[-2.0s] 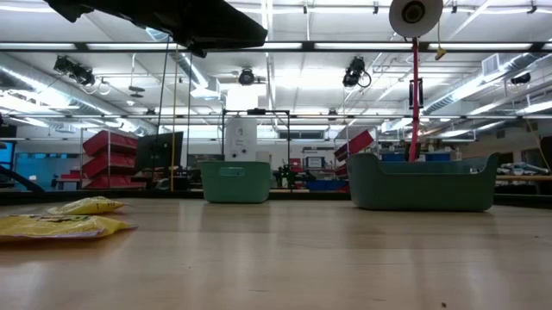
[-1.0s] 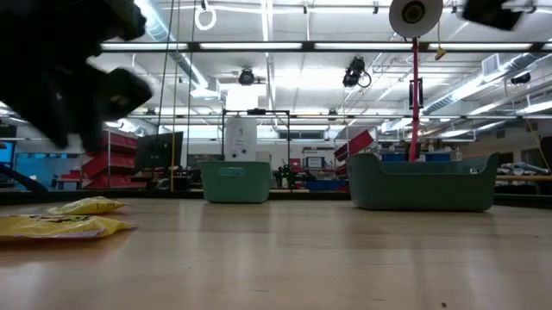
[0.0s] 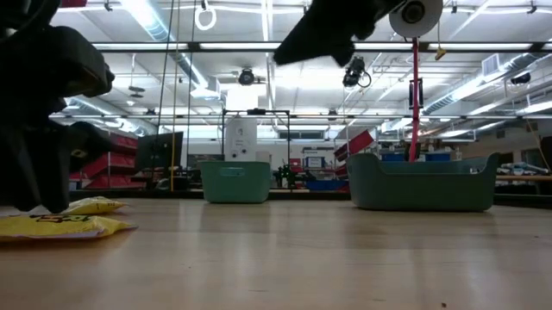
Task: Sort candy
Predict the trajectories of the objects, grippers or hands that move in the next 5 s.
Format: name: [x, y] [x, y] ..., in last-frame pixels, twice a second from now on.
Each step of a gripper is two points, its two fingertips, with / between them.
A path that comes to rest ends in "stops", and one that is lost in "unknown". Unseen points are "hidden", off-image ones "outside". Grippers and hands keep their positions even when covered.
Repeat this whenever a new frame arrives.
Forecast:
yellow candy packet: [53, 226] [51, 229] [48, 232] [63, 230] [99, 224] [121, 220] [138, 216] [140, 216] [142, 216] [142, 216] [136, 214]
robot's left gripper: [61, 209]/[33, 206] [74, 219]/[53, 220] [49, 173]/[39, 171] [7, 237]/[6, 237] [64, 231]/[64, 231] [113, 214]/[113, 214] [121, 210]/[121, 210] [88, 189]/[88, 189] [83, 225]/[83, 225] [92, 228]/[92, 228] [98, 227]/[98, 227]
robot's right gripper: [279, 56]/[279, 56] [233, 82]/[233, 82] [225, 99]/[225, 99] [224, 98]/[224, 98] [224, 97]/[224, 97] [228, 107]/[229, 109] [226, 100]/[235, 121] [209, 121]/[221, 146] [217, 152]/[230, 172] [204, 188]/[222, 209] [145, 188]/[166, 210]

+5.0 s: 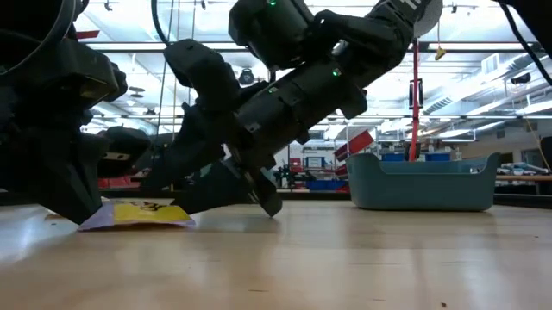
yellow candy packet: [136, 214] [142, 214] [253, 140] [319, 96] hidden hidden hidden hidden hidden hidden hidden
robot's left gripper: [98, 227]/[98, 227] [103, 223]/[103, 223] [90, 223]/[90, 223] [108, 203]/[108, 203] [145, 147]/[145, 147] [159, 106]/[159, 106] [161, 106]/[161, 106] [164, 96]/[164, 96] [150, 32]/[149, 32] [77, 120]/[77, 120] [83, 176]/[82, 177]
robot's right gripper: [145, 188]/[166, 210] [176, 217]/[177, 218] [221, 188]/[221, 188] outside outside outside outside outside outside [373, 19]/[372, 30] [259, 8]/[264, 19]

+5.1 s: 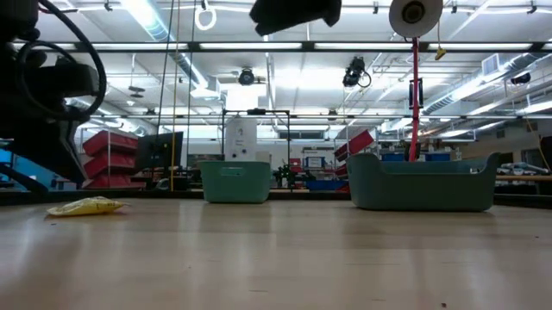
yellow candy packet: [87, 207] [89, 209] [92, 212] [97, 215] [103, 218] [110, 212] [98, 209] [91, 217] [91, 217] [87, 218] [74, 217]
robot's left gripper: [82, 180]/[82, 180] [84, 196]/[83, 197] [94, 208]/[93, 208] [101, 217]/[100, 217] [111, 216]/[109, 217] [111, 215]/[110, 215] [115, 212]/[114, 212] [127, 198]/[126, 199] [128, 203]/[126, 203] [136, 202]/[128, 204] [133, 202]/[124, 203]
robot's right gripper: [257, 18]/[262, 28] [237, 82]/[244, 87] [206, 122]/[212, 120] [120, 169]/[139, 158] [135, 224]/[148, 206] [139, 219]/[144, 213] [151, 172]/[151, 172] [153, 156]/[154, 156] [127, 186]/[140, 178] [113, 206]/[130, 195] [114, 235]/[123, 230]

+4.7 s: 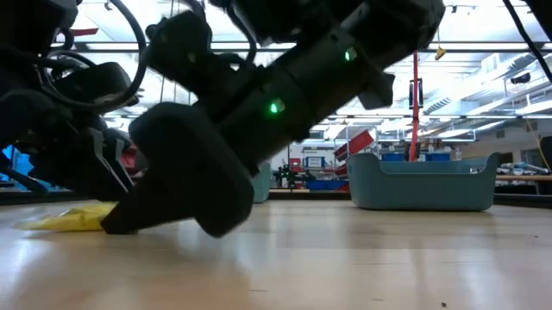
yellow candy packet: [84, 218] [68, 216] [184, 114] [312, 2] hidden hidden hidden hidden hidden hidden hidden
robot's left gripper: [138, 204]/[130, 206] [132, 186]/[123, 185] [137, 141]/[130, 140] [144, 126]/[139, 122] [150, 116]/[145, 110] [156, 108]/[151, 101] [157, 107]/[153, 101] [155, 108]/[150, 101] outside outside outside
robot's right gripper: [114, 223]/[132, 210] [115, 233]/[116, 233] [207, 132]/[207, 132] outside outside outside outside outside outside outside/[455, 12] outside/[433, 17]

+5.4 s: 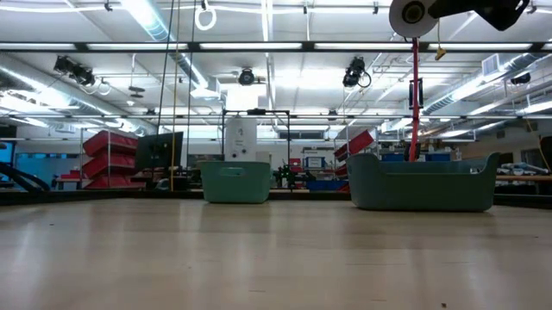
yellow candy packet: hidden hidden hidden [33, 189] [79, 222] [79, 222] [79, 222] [75, 221] [86, 198] [154, 36] [204, 17]
robot's left gripper: outside outside outside outside [73, 117]/[73, 117] [25, 133]/[11, 133] [52, 177]/outside [60, 232]/[11, 247] [47, 206]/[46, 206] [116, 9]/[116, 9] outside
robot's right gripper: outside/[432, 12] outside/[431, 11] outside/[426, 8] outside [307, 27]/[308, 37] [265, 53]/[268, 62] [265, 53]/[269, 62] [265, 53]/[269, 62] [266, 51]/[268, 59] outside outside

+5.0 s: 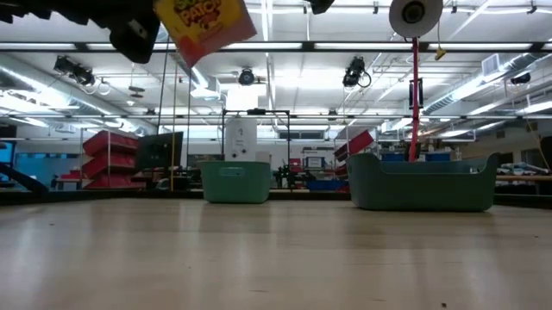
yellow candy packet: [204, 17] [211, 7] [219, 0] hidden hidden hidden hidden hidden hidden hidden hidden
robot's left gripper: outside outside outside outside outside [205, 2]/outside [207, 6]/[203, 0] [207, 7]/[204, 1] [209, 15]/[206, 10] [200, 39]/[196, 33] [201, 44]/[197, 39]
robot's right gripper: outside outside outside outside outside outside outside outside outside [519, 0]/[508, 24] outside

